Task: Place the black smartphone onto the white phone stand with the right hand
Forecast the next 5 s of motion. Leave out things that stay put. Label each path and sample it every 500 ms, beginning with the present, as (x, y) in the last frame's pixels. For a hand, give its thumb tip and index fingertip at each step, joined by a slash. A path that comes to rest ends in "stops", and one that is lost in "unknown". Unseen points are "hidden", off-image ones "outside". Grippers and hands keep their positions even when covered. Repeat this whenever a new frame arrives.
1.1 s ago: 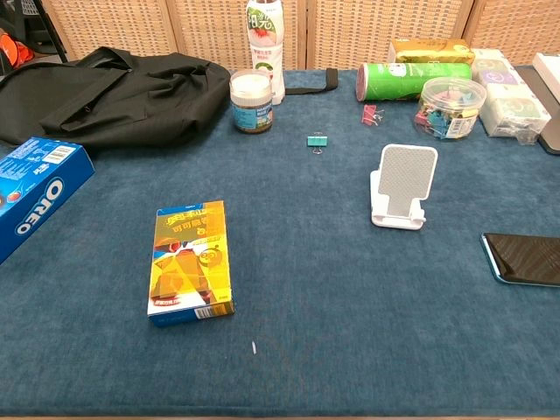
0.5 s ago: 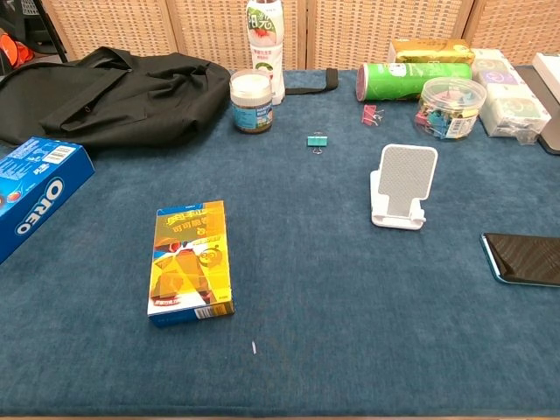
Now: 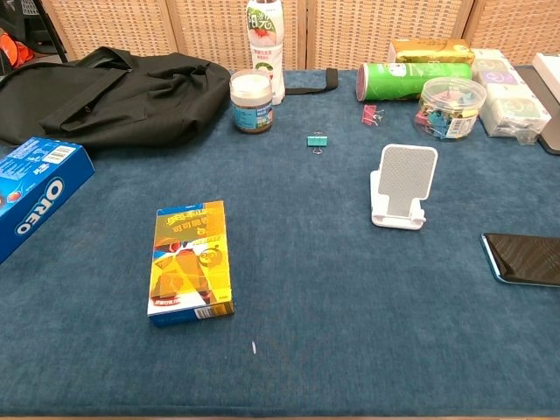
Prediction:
black smartphone: (544, 261) (544, 261) (544, 261) (550, 262) (555, 230) (545, 144) (505, 72) (453, 74) (432, 105) (423, 126) (421, 145)
right robot hand: outside (558, 254)/(515, 201) (558, 272)/(511, 225) (558, 282)/(525, 235) (558, 250)/(542, 206) (558, 166)/(529, 118) (535, 91)/(478, 40) (487, 79)/(423, 41) (469, 104)/(398, 76) (461, 127)/(384, 103) (457, 149)/(380, 124)

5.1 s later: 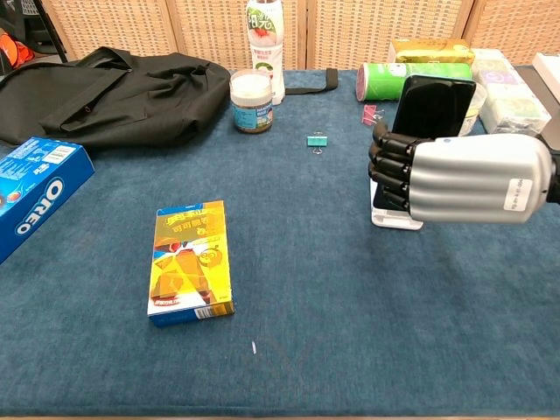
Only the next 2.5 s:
right robot hand: (456, 153)/(379, 128) (456, 161)/(377, 138) (458, 159)/(374, 132) (485, 109)/(400, 87) (538, 0)/(468, 0) outside

